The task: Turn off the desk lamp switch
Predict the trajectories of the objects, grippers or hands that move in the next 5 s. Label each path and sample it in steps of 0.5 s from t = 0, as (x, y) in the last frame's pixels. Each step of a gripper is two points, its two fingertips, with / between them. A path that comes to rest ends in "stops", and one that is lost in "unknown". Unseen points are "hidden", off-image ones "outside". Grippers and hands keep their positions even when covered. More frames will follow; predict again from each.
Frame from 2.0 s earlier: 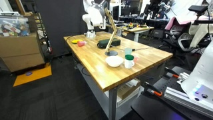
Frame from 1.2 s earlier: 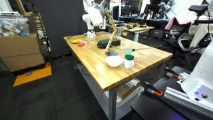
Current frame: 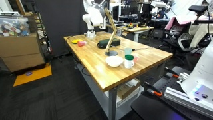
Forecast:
gripper: (146, 26)/(140, 27) (142, 29)/(136, 30) (142, 28)/(136, 30) (142, 29)/(135, 30) (141, 32)/(135, 34) (138, 34)/(133, 36) (138, 34)/(133, 36) (137, 36)/(131, 37) (136, 39)/(131, 41) stops

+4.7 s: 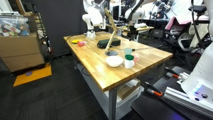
gripper: (136, 39)/(131, 41) (135, 41)/(130, 43) (133, 43)/(130, 45) (132, 45)/(132, 45) (132, 46)/(132, 46) (132, 46)/(132, 46) (133, 48)/(133, 48) (133, 49)/(133, 49) stops

